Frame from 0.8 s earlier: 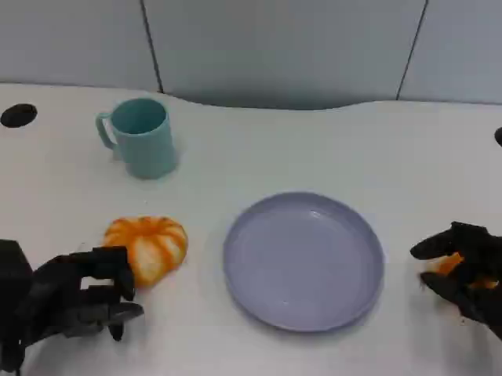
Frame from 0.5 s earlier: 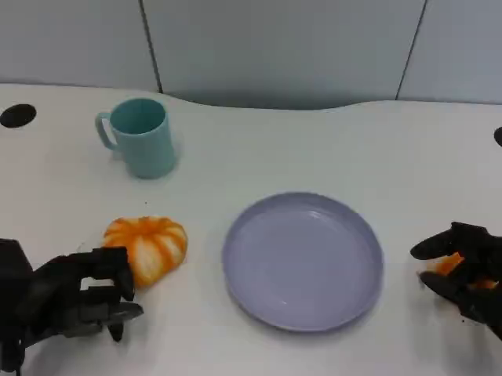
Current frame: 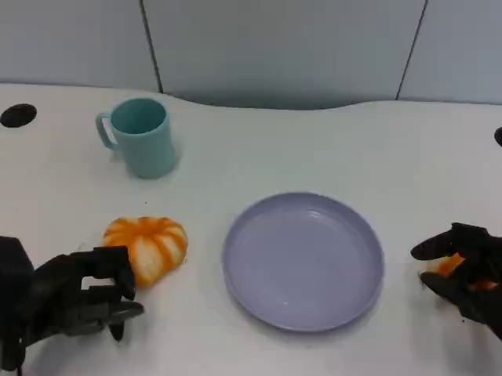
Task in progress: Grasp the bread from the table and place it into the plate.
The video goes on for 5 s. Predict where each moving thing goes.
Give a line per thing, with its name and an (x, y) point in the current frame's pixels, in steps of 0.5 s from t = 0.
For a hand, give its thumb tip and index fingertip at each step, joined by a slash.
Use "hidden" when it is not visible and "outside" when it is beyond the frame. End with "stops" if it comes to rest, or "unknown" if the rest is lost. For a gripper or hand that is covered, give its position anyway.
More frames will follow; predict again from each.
round orange-striped bread: (145, 251) (145, 251) (145, 251) (145, 251) (145, 251) (145, 251) (146, 246) (148, 229) (153, 226) (156, 211) (183, 194)
left robot hand: (143, 309)/(130, 298) (146, 302)/(133, 289) (147, 287)/(144, 259) (152, 276)/(170, 216) (146, 277)/(169, 202) (140, 287)/(161, 221) (133, 294)/(154, 221) (130, 272)/(144, 206) (135, 261)/(147, 205) (144, 249)/(149, 192) (174, 238)/(177, 174)
right robot hand: (421, 276)/(413, 252) (420, 277)/(411, 254) (417, 277)/(408, 255) (413, 278)/(403, 255) (412, 282)/(402, 258) (413, 284)/(402, 259) (413, 286)/(402, 259) (414, 286)/(402, 259) (415, 284)/(403, 257) stops

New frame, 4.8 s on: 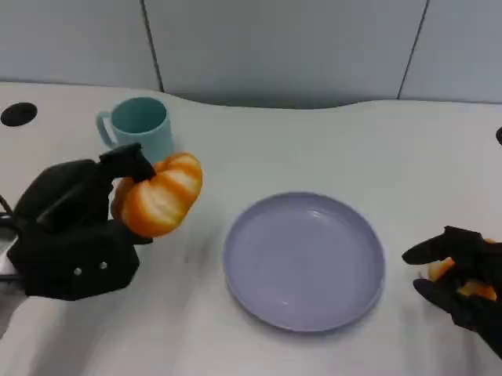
round orange-striped bread: (157, 195) (223, 192) (266, 203) (275, 233) (283, 264) (272, 277) stops
left robot hand: (151, 240)/(150, 177) (209, 236)/(217, 171) (245, 239)/(264, 176) (244, 250)/(282, 198) (244, 262)/(300, 220) (243, 247)/(305, 192) (201, 247)/(257, 171) (155, 269)/(188, 201) (135, 293)/(140, 260) (136, 313)/(123, 305) (138, 319)/(124, 310)

